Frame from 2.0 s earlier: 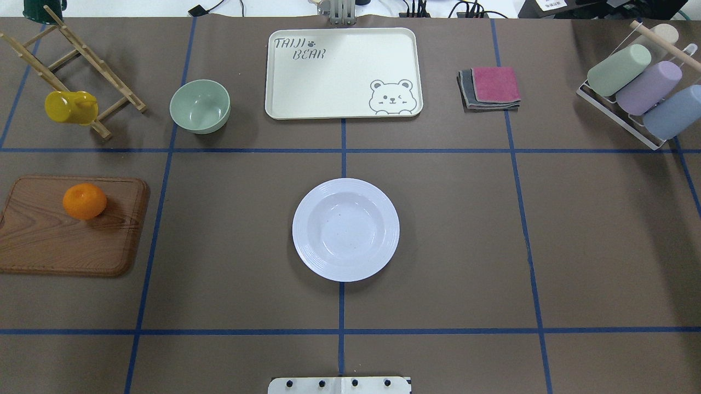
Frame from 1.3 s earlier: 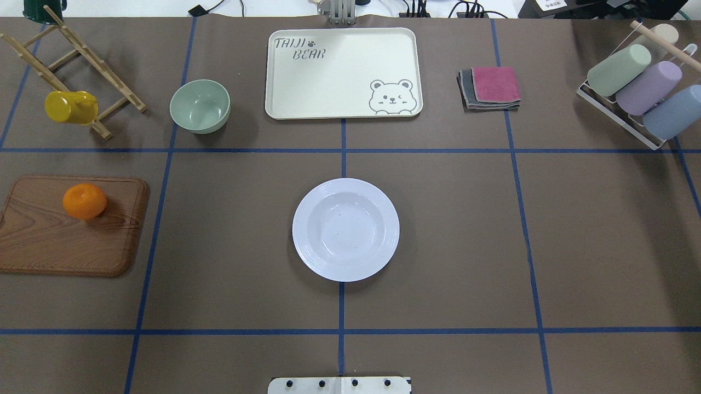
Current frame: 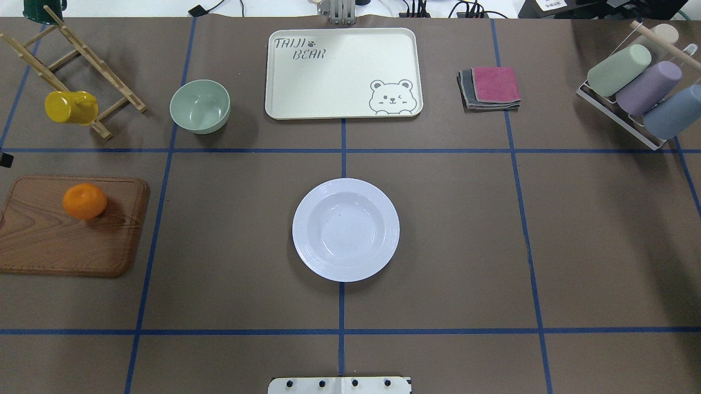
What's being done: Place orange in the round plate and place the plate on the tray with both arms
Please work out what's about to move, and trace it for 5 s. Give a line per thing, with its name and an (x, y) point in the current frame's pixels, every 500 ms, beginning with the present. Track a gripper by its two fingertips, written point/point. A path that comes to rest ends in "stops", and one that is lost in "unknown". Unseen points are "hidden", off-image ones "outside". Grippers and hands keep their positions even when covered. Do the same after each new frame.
orange: (84, 201) (84, 201) (84, 201) (81, 203) (79, 209) (81, 210) (127, 189) (245, 179) (334, 194) (341, 204) (348, 213)
robot's left gripper: outside/(8, 162) (32, 186)/(76, 192) (54, 189)/(94, 195) (60, 194)/(99, 200) (66, 201)/(105, 207) (70, 202)/(102, 208) (109, 177)/(146, 180) (242, 170)/(280, 168) (327, 200)/(360, 197) (337, 218)/(371, 216) (318, 191)/(362, 190)

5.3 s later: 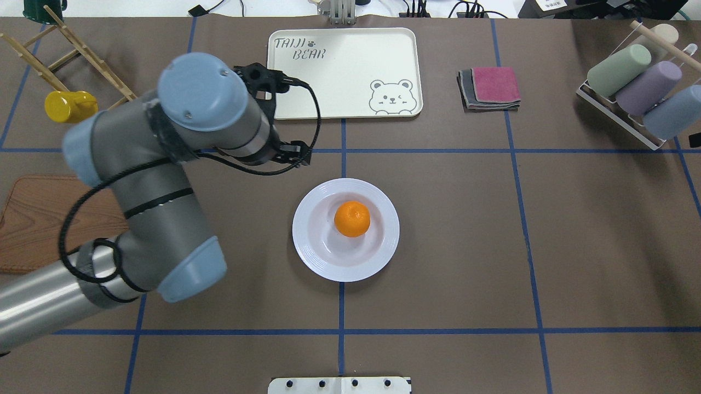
orange: (352, 219) (351, 218) (351, 218) (350, 217) (349, 217) (348, 217) (348, 217) (346, 215) (346, 213) (340, 207) (340, 182)
white round plate: (346, 230) (346, 230) (346, 230) (346, 230) (346, 230) (346, 230) (346, 230) (343, 228) (342, 227) (339, 220) (336, 198)
robot's left gripper: (251, 155)/(297, 161) (70, 94)/(115, 114) outside outside outside outside stops
robot's right gripper: (691, 143)/outside (587, 142)/(619, 160) (502, 177)/(530, 203) (443, 232)/(462, 258) (414, 257)/(425, 278) (397, 253)/(411, 274) (378, 243)/(392, 261) (370, 239)/(379, 253) (371, 238)/(379, 251) (367, 238)/(369, 242) (365, 220)/(366, 222)

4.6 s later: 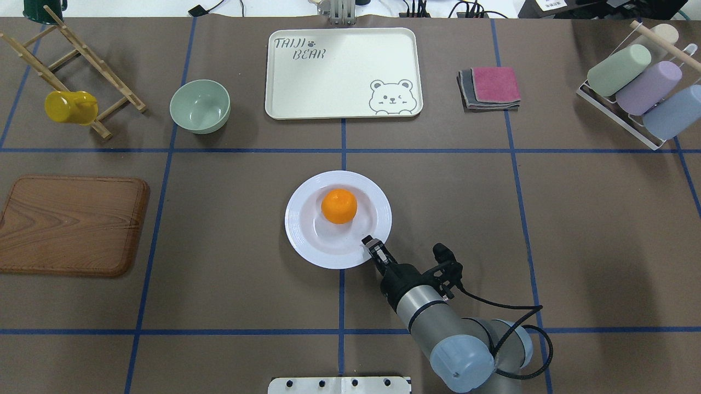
orange: (340, 206) (340, 178) (341, 139) (343, 97) (345, 56) (347, 60) (347, 63) (352, 64) stops
white round plate: (338, 219) (336, 194) (338, 154) (342, 111) (346, 69) (348, 73) (348, 79) stops
robot's right gripper: (367, 237)/(369, 241) (365, 215)/(366, 218) (372, 165)/(372, 168) (374, 113)/(374, 116) (364, 85)/(365, 88) (365, 85)/(366, 89) (358, 88)/(378, 113) (389, 100)/(425, 116) (490, 82)/(536, 82) (646, 95)/(695, 80) outside

